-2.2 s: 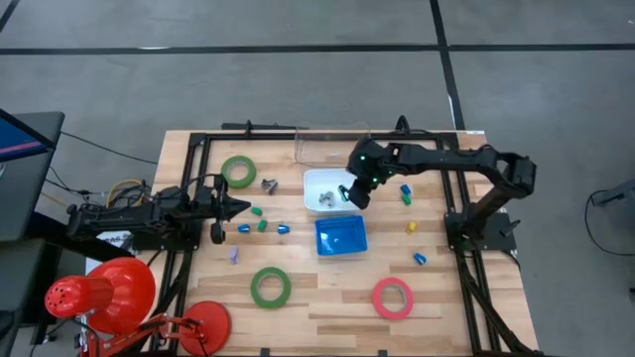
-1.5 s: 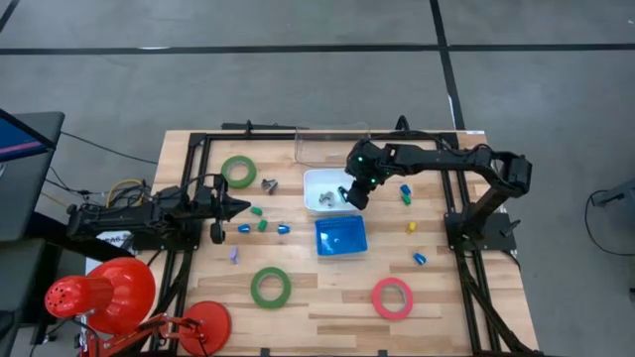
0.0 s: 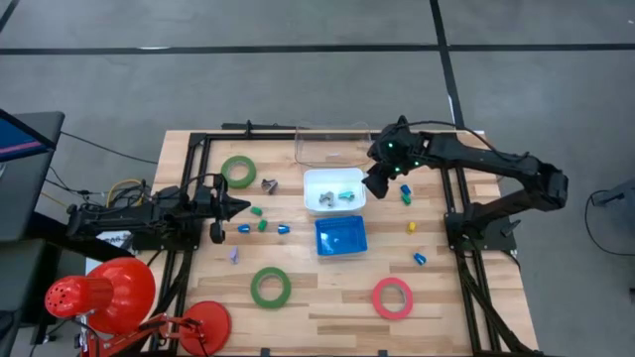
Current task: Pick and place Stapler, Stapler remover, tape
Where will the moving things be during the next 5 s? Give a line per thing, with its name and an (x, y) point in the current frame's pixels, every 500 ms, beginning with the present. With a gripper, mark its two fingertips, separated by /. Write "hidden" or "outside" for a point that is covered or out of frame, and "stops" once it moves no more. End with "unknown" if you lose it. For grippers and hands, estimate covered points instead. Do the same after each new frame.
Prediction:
robot's right gripper: (362, 182)/(367, 174) (379, 188)/(385, 178) (397, 198)/(405, 188) (401, 192)/(410, 183) (399, 192)/(408, 183) (401, 191)/(406, 187) (401, 189)/(404, 186) (399, 181)/(402, 178) (386, 176)/(389, 173) (364, 165)/(366, 162) (359, 166)/(361, 163)

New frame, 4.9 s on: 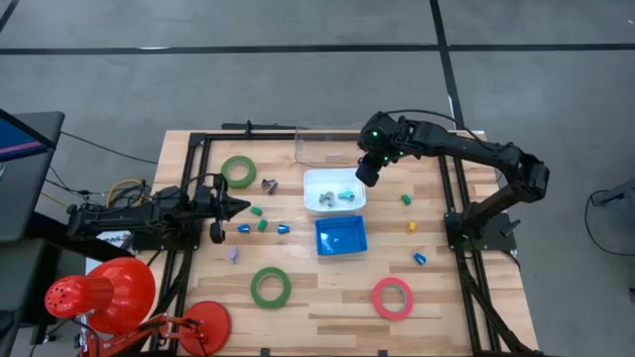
blue wire connector cap: hidden hidden hidden (335, 210) (348, 221) (352, 227) (351, 232) (349, 233) (349, 233) (350, 237) (352, 243)
robot's right gripper: (360, 165)/(362, 161) (354, 177)/(356, 173) (344, 195)/(344, 190) (334, 212)/(334, 207) (345, 227)/(345, 222) (349, 231)/(348, 226) (347, 237)/(347, 232) (345, 236)/(345, 232) (345, 237)/(345, 232) (346, 239)/(345, 230) (354, 243)/(352, 227)

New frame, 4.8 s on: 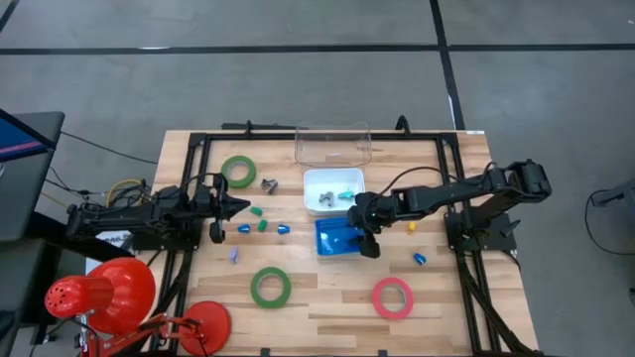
green wire connector cap: hidden hidden (406, 199) hidden (406, 199) hidden hidden hidden (370, 207) (354, 213) (340, 229)
robot's right gripper: (348, 243)/(347, 228) (369, 245)/(368, 230) (387, 243)/(389, 229) (390, 206)/(400, 196) (401, 202)/(412, 193) (404, 202)/(411, 196) (406, 200)/(409, 197) (403, 195)/(405, 193) (385, 209)/(387, 205) (354, 216)/(354, 212) (341, 233)/(341, 229)

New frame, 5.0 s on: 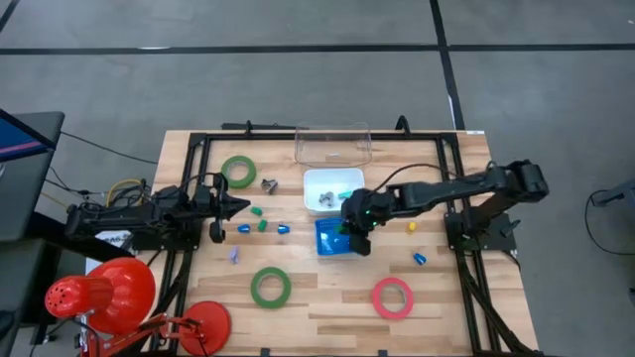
green wire connector cap: (340, 229) (338, 243) stops
robot's right gripper: (341, 233)/(341, 229) (342, 250)/(342, 245) (336, 246)/(337, 237) (346, 235)/(347, 221) (381, 233)/(383, 220) (413, 235)/(415, 221) (419, 240)/(422, 224) (414, 236)/(417, 220) (408, 232)/(413, 217) stops

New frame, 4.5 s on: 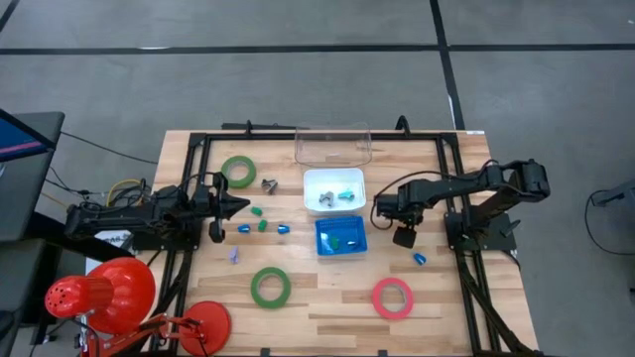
robot's right gripper: (406, 232)/(411, 217) (408, 233)/(413, 219) (408, 233)/(413, 219) (408, 235)/(413, 221) (411, 238)/(416, 223) (408, 237)/(414, 223) (408, 235)/(412, 226) (407, 235)/(412, 225) (403, 233)/(407, 223) (390, 221)/(394, 212) (379, 215)/(383, 206)

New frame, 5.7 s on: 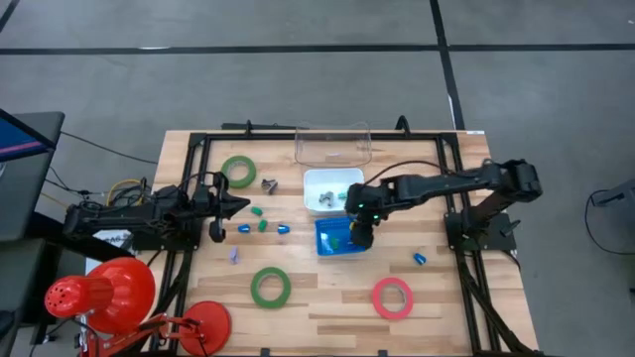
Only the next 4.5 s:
yellow wire connector cap: (353, 226) (347, 232) (341, 239) stops
robot's right gripper: (353, 233)/(356, 222) (342, 239)/(345, 227) (348, 238)/(352, 223) (380, 251)/(383, 236) (412, 258)/(419, 243) (416, 264)/(424, 250) (415, 265)/(422, 252) (413, 263)/(415, 259) (407, 264)/(409, 260) (388, 256)/(389, 252)

